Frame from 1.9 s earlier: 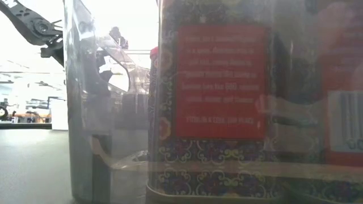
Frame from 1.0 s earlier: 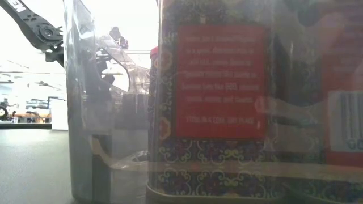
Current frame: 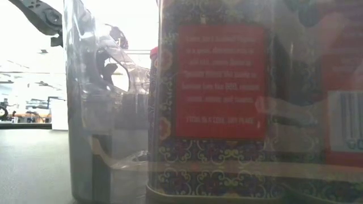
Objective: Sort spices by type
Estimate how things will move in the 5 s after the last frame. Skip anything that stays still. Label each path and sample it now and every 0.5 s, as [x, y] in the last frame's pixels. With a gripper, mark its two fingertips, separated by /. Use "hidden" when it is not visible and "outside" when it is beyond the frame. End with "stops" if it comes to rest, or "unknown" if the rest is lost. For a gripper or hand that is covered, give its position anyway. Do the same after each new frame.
black robot gripper: [117, 68]/[113, 85] [142, 46]/[139, 53] [156, 49]/[152, 54] [167, 58]/[161, 63] [177, 66]/[170, 71] [181, 72]/[172, 77] [181, 76]/[173, 80] [181, 81]/[173, 86] [188, 92]/[178, 96] [196, 105]/[184, 108] [200, 106]/[188, 109]

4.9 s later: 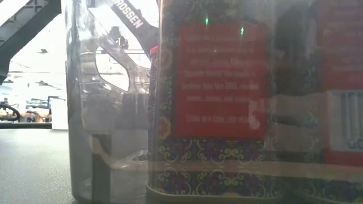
small spice bottle: hidden hidden hidden hidden hidden hidden hidden [112, 76] [108, 85] [104, 97] [99, 108]
black robot gripper: [199, 105]/[187, 108] [204, 111]/[193, 113] [204, 112]/[194, 115] [204, 112]/[195, 115] [204, 108]/[195, 111] [188, 65]/[179, 69] [169, 50]/[161, 54] [129, 59]/[118, 61] [116, 71]/[104, 74] [111, 83]/[99, 86] [107, 96]/[94, 99]

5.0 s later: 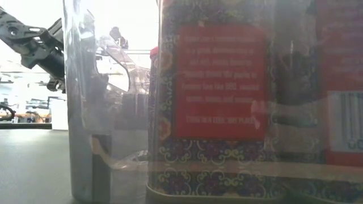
black robot gripper: [107, 96]/[94, 99] [108, 95]/[92, 100] [111, 85]/[94, 95] [125, 45]/[109, 56] [128, 27]/[122, 40] [130, 19]/[131, 33] [126, 49]/[122, 59] [122, 78]/[113, 85] [120, 96]/[108, 100] stops

